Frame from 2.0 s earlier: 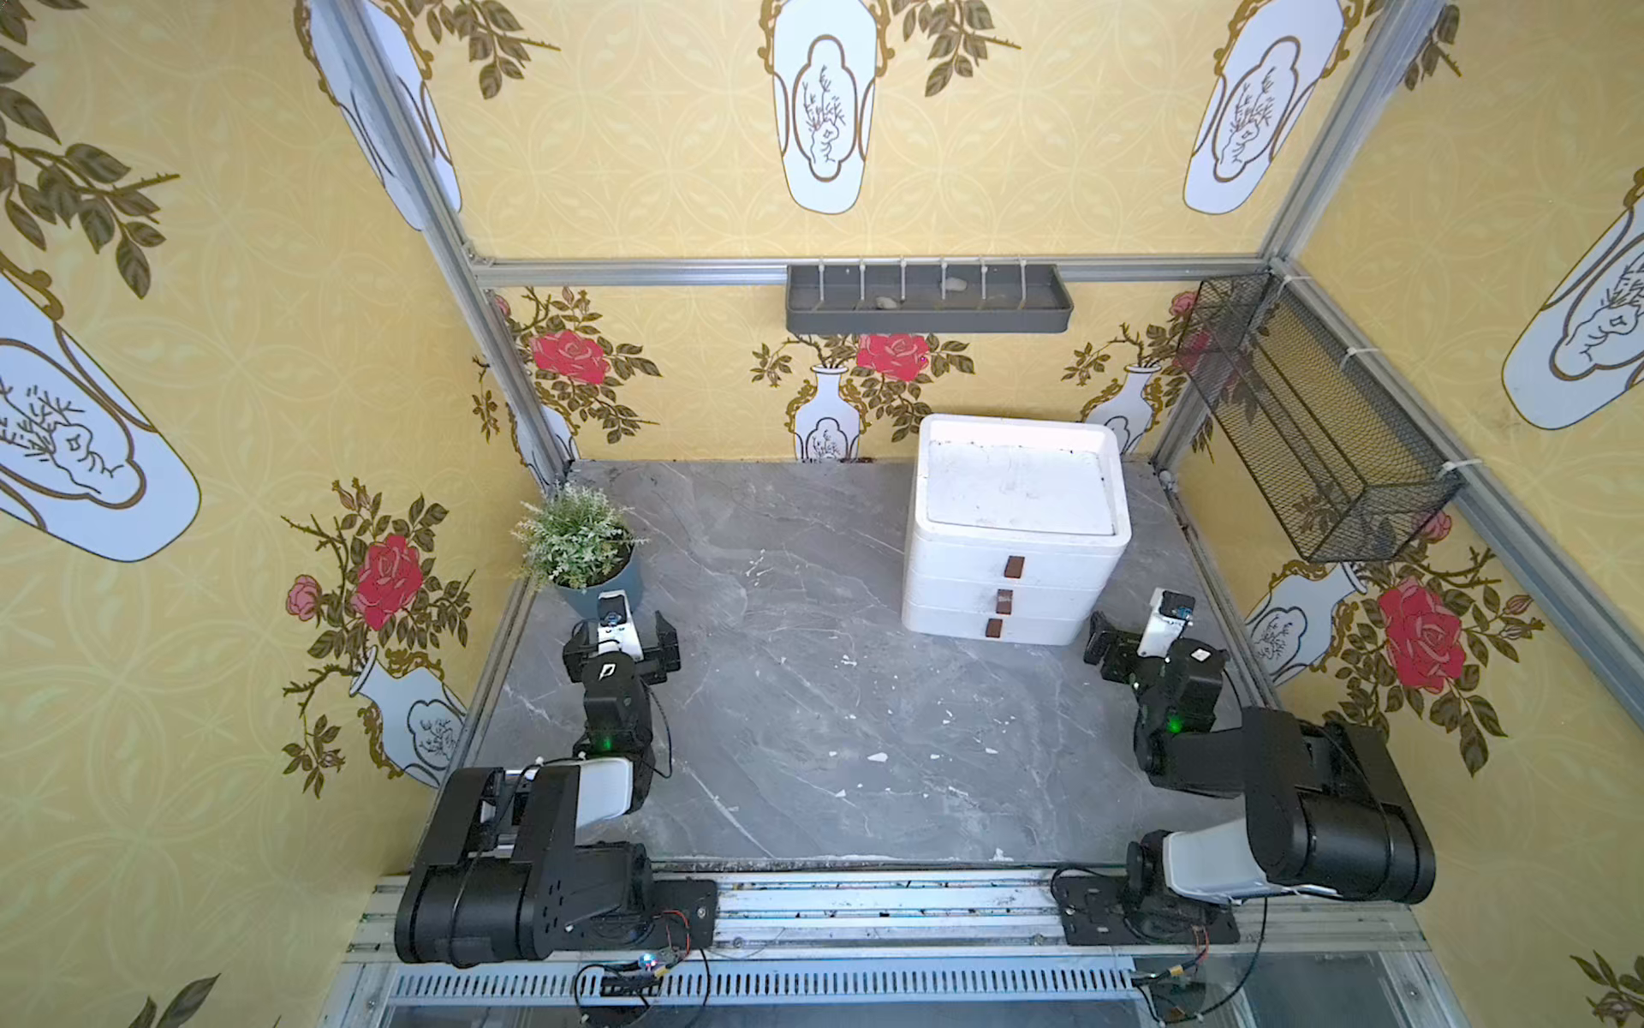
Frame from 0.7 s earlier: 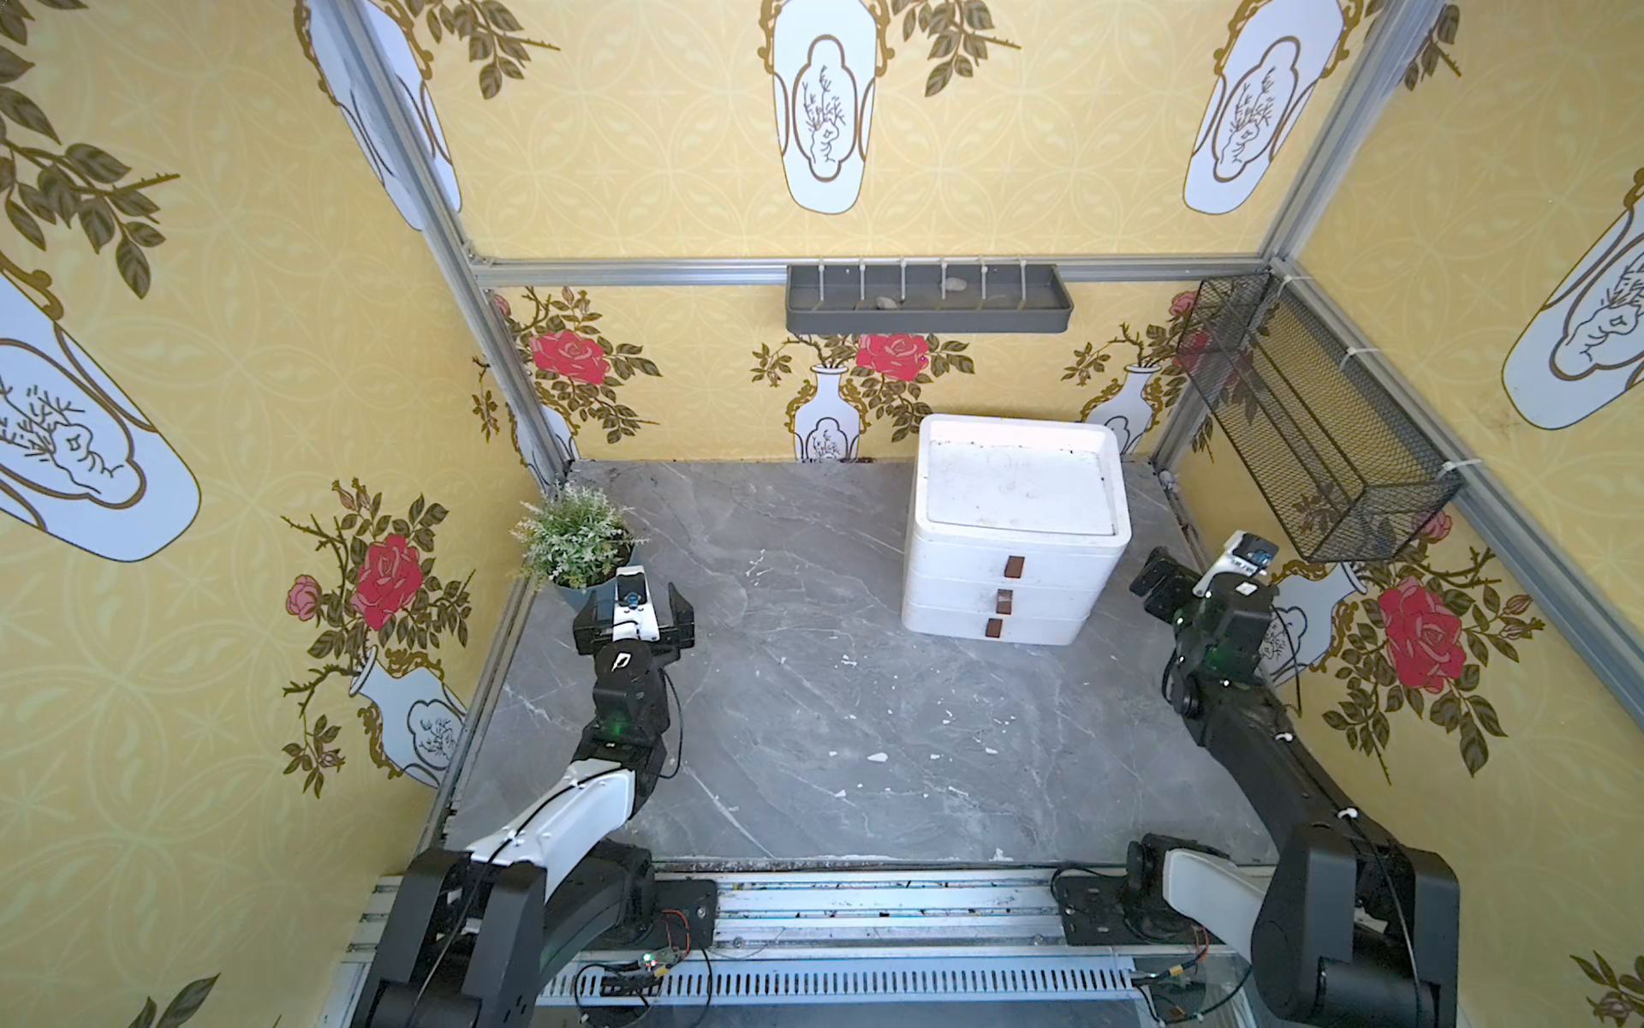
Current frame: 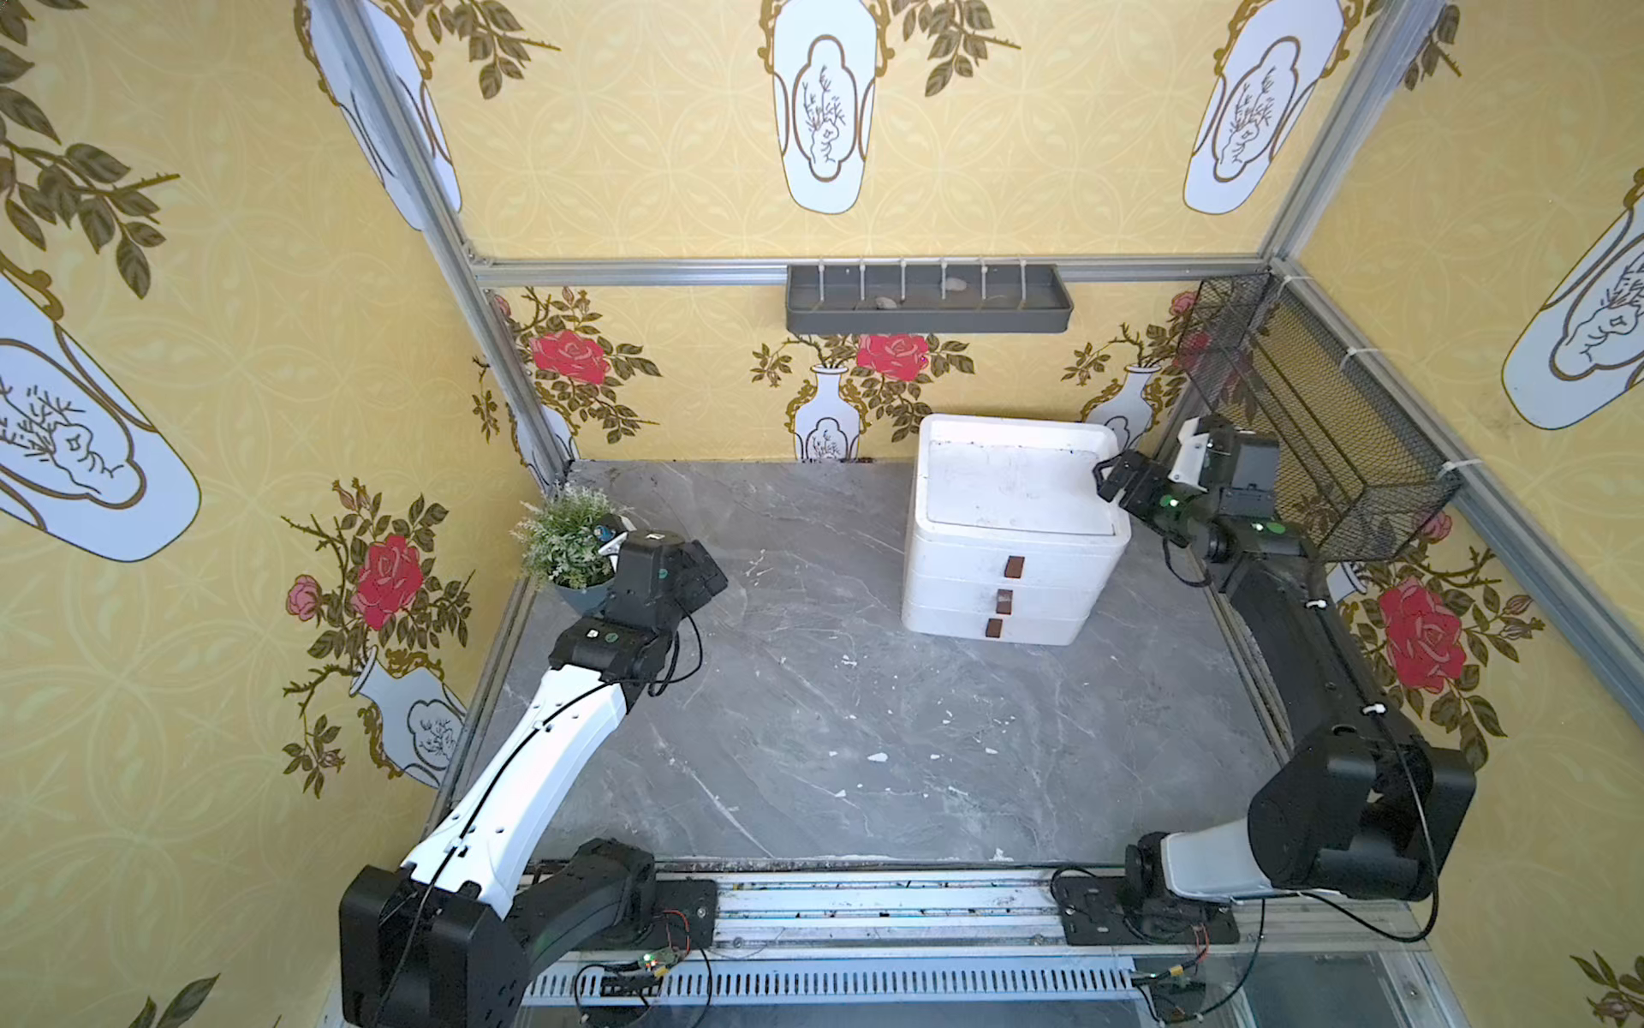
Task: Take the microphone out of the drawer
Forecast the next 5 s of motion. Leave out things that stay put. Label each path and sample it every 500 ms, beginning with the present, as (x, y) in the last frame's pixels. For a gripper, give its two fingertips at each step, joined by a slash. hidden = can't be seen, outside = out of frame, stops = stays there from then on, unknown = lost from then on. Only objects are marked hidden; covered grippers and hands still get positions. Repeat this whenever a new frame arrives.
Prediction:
white three-drawer cabinet: (1012, 529) (1012, 529) (991, 524) (926, 532) (920, 535) (918, 535) (910, 539) (912, 544) (929, 547) (923, 549) (903, 558)
white drawer with brown pull tab: (1017, 509) (1017, 509) (997, 504) (929, 509) (922, 511) (921, 513) (912, 519) (912, 524) (932, 527) (926, 528) (906, 536)
robot's left gripper: (647, 595)/(704, 557) (697, 647)/(750, 608) (736, 660)/(790, 625) (793, 627)/(846, 597) (806, 600)/(815, 594) (809, 576)/(811, 575) (801, 567)/(802, 566) (822, 554)/(824, 554) (833, 559)/(838, 556) (801, 568)/(822, 545) (805, 577)/(820, 549)
robot's right gripper: (1101, 464)/(1150, 496) (1096, 469)/(1127, 488) (1082, 477)/(1097, 483) (998, 495)/(1031, 508) (1085, 449)/(1117, 471) (1057, 450)/(1057, 451) (1006, 471)/(1006, 471) (993, 514)/(994, 515) (1018, 511)/(1022, 515) (999, 491)/(1032, 504) (976, 480)/(1019, 484)

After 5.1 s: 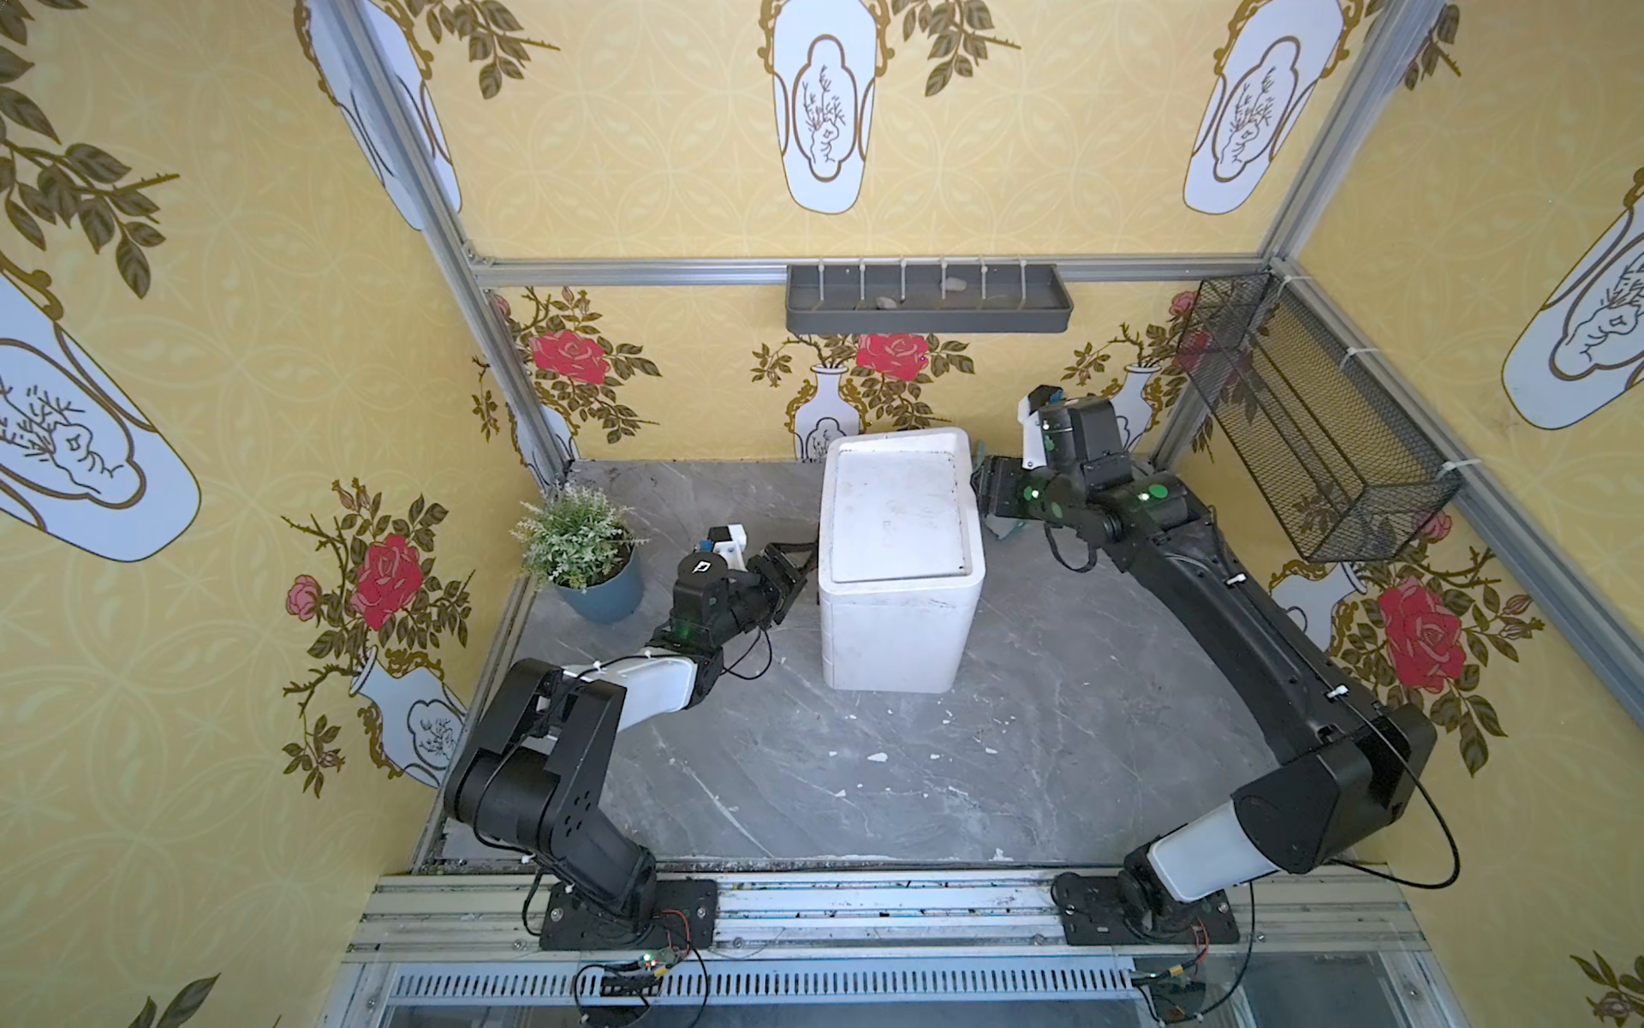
white three-drawer cabinet: (899, 560) (900, 560) (908, 561) (940, 569) (974, 572) stops
white drawer with brown pull tab: (902, 537) (902, 537) (908, 539) (940, 548) (974, 552) (984, 547) (984, 547) (984, 547) (984, 547) (978, 545) (941, 547)
robot's left gripper: (805, 577)/(819, 549) (798, 579)/(812, 550) (786, 580)/(802, 552) (801, 574)/(815, 548) (865, 571)/(868, 553) (876, 558)/(877, 539) (887, 558)/(888, 539) (895, 556)/(896, 537) (896, 549)/(896, 540) (889, 545)/(889, 544) (844, 548)/(844, 546)
robot's right gripper: (977, 474)/(1021, 478) (948, 496)/(985, 500) (964, 497)/(975, 498) (999, 504)/(1011, 504) (1041, 508)/(1053, 509) stops

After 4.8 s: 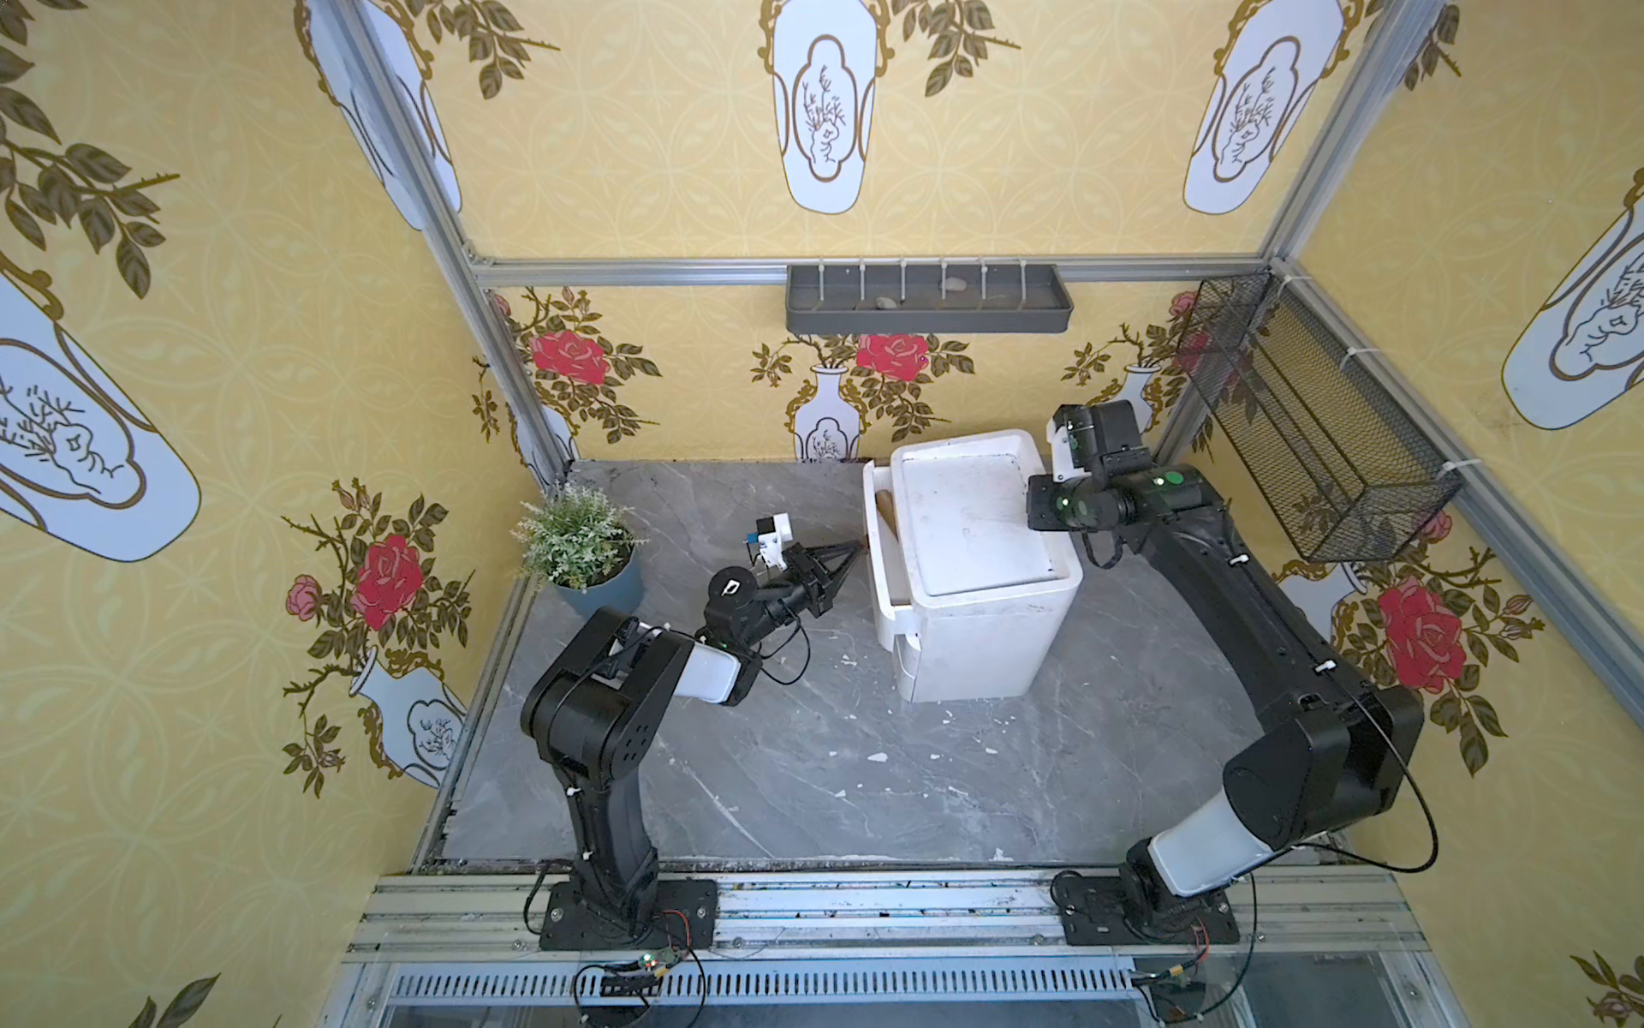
white drawer with brown pull tab: (956, 547) (920, 547) (894, 550) stops
gold microphone: (920, 550) (884, 555) (860, 558) stops
black microphone with silver head: hidden (909, 542) (884, 547) stops
robot's left gripper: (859, 547)/(859, 546) (821, 550)/(820, 549) (793, 557)/(793, 556) (787, 558)/(787, 557) (785, 566)/(783, 545) (772, 538)/(779, 514) (789, 512)/(824, 492) (823, 533)/(859, 520) (826, 550)/(854, 537) (829, 557)/(857, 543) (833, 564)/(860, 552)

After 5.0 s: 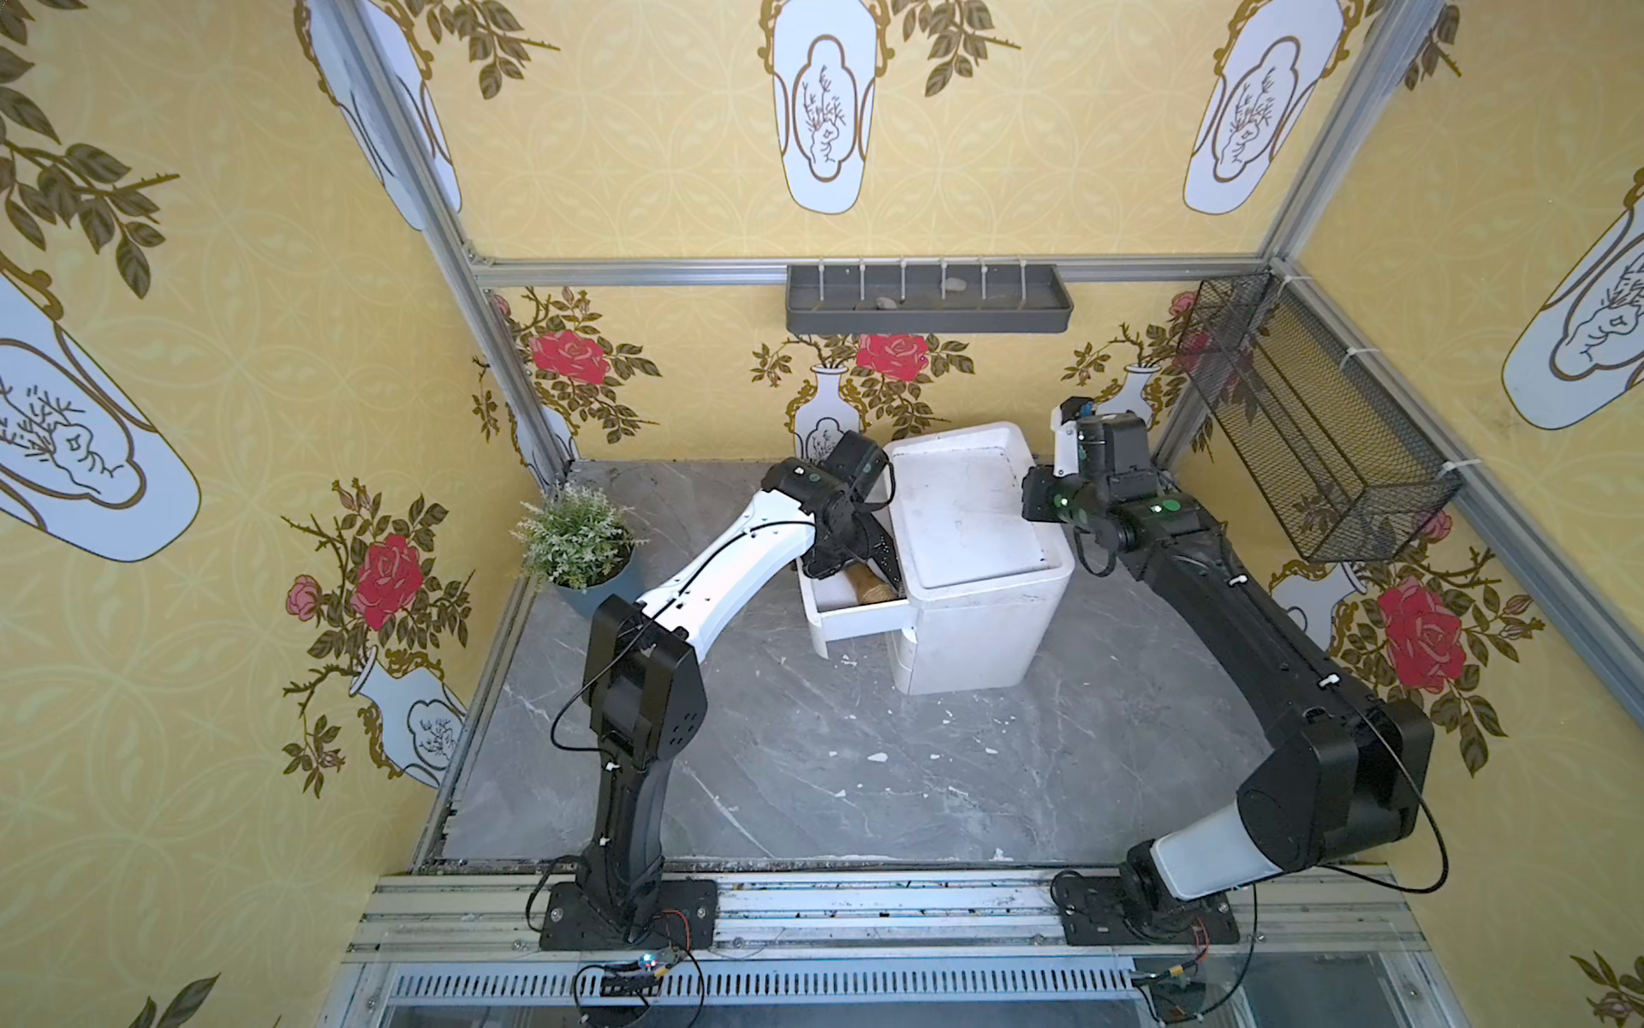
gold microphone: (850, 555) (845, 555) (840, 553) (842, 528) (794, 506) (724, 573) (720, 613) (727, 647) stops
robot's left gripper: (834, 564)/(860, 552) (834, 561)/(856, 550) (824, 544)/(847, 534) (826, 514)/(849, 503) (773, 476)/(797, 464) (697, 554)/(720, 541) (714, 627)/(735, 617) (720, 656)/(740, 646) (711, 653)/(747, 636) (688, 611)/(732, 590) (734, 567)/(775, 538)

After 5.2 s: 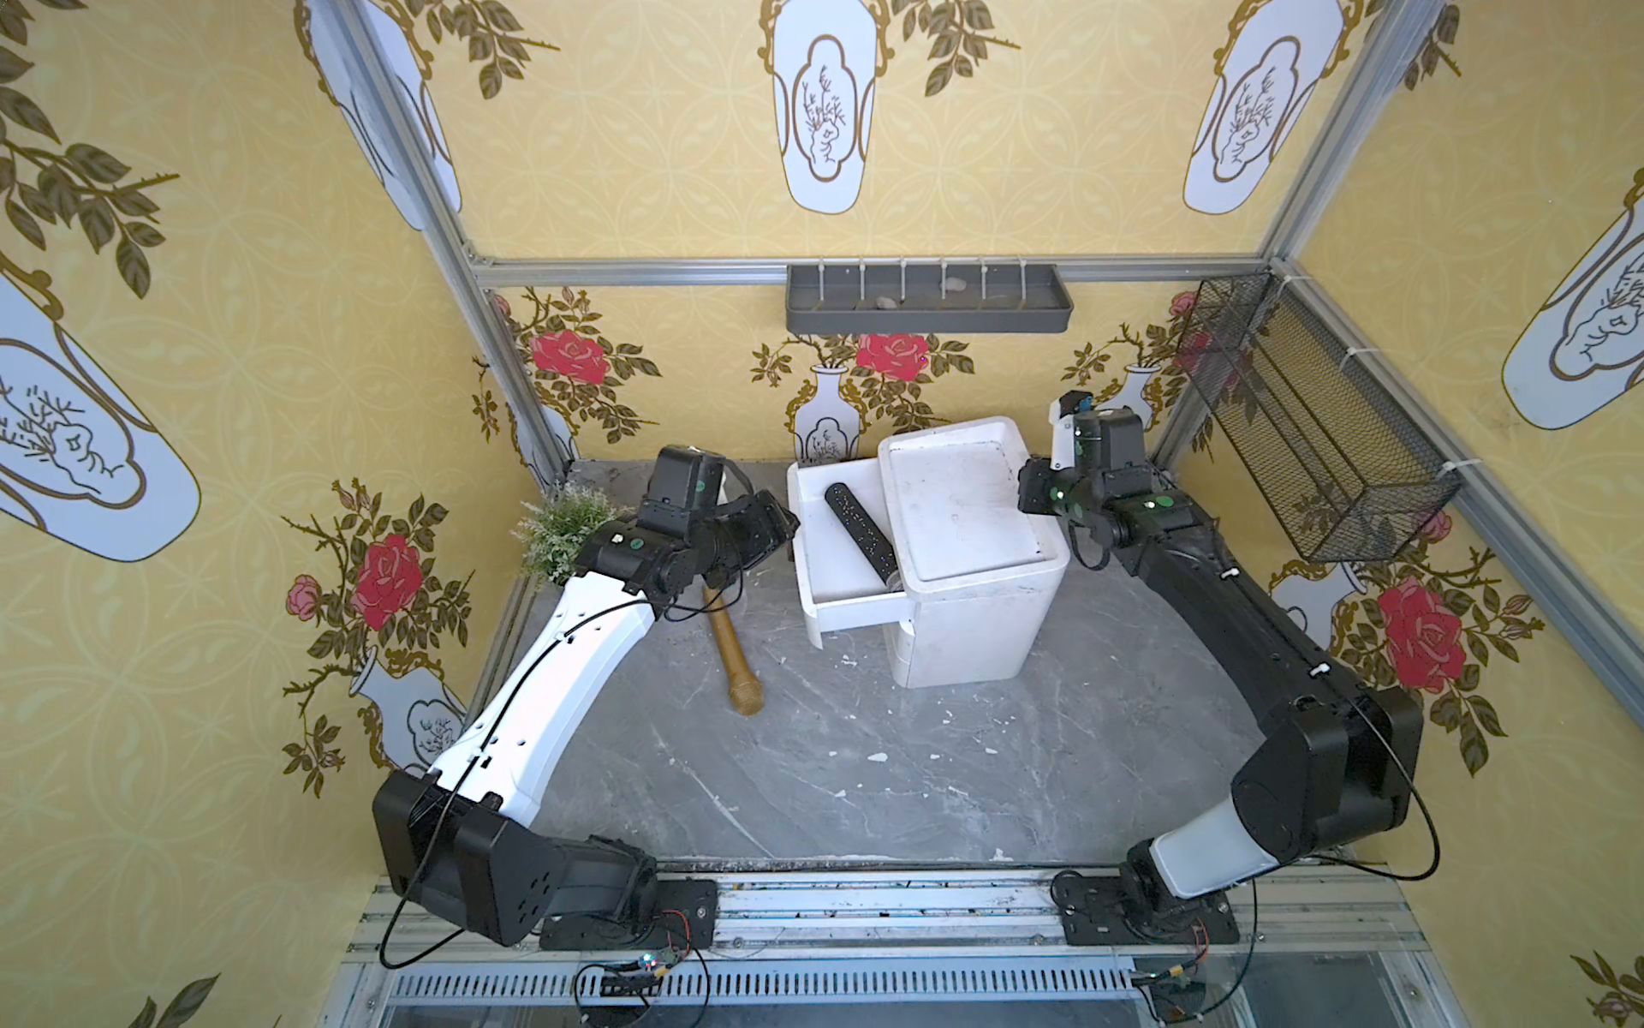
black microphone with silver head: (868, 537) (868, 537) (868, 537) (868, 537) (863, 539) (859, 540) (856, 542) (851, 526) (826, 522) (746, 566) (706, 642)
robot's left gripper: (757, 552)/(797, 521) (828, 533)/(867, 506) (834, 525)/(875, 500) (829, 536)/(871, 514) (838, 542)/(877, 526) (835, 545)/(869, 535) (842, 533)/(863, 525) (837, 504)/(860, 496) (810, 480)/(835, 472) (724, 535)/(748, 526) (690, 619)/(713, 609)

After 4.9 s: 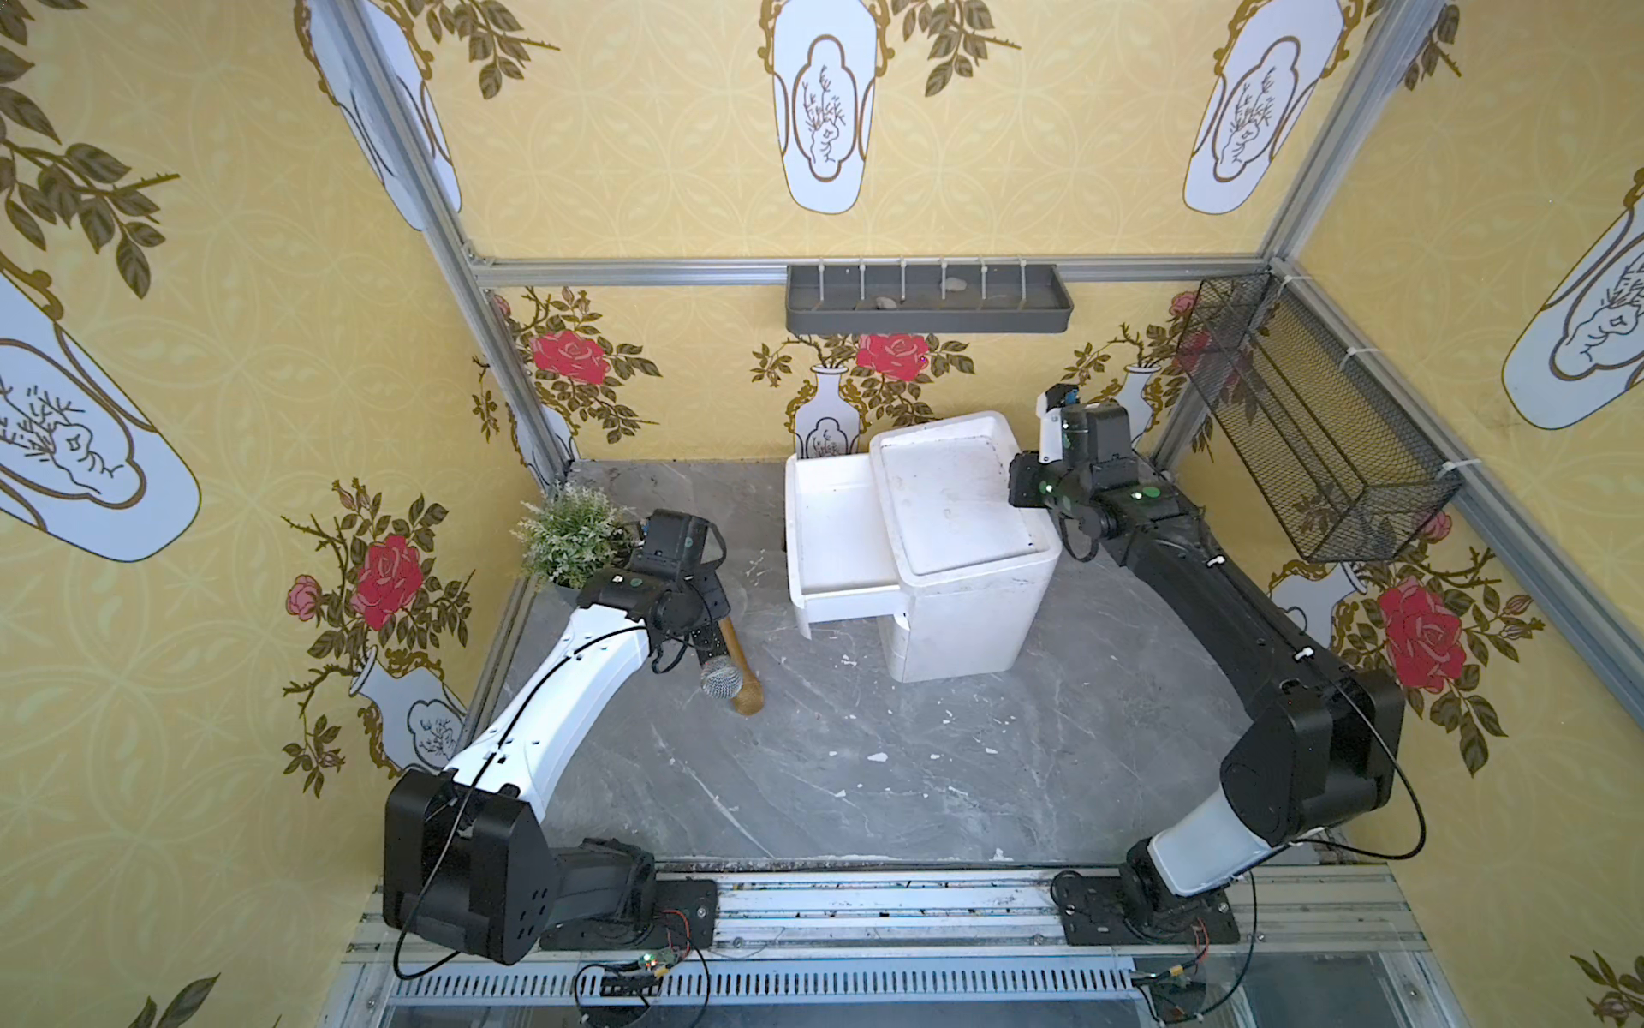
white drawer with brown pull tab: (873, 532) (873, 532) (873, 532) (873, 532) (873, 532) (873, 532) (873, 532) (871, 529) (880, 529) (912, 524) (932, 522)
black microphone with silver head: (706, 637) (706, 669) (702, 684) stops
robot's left gripper: (688, 609)/(712, 599) (691, 652)/(714, 642) (688, 672)/(711, 664) (690, 673)/(712, 665) (678, 669)/(710, 658) (691, 601)/(695, 600) (737, 544)/(738, 543) (773, 531)/(773, 530) (796, 535)/(797, 535) (828, 524)/(829, 523) (861, 517)/(862, 516)

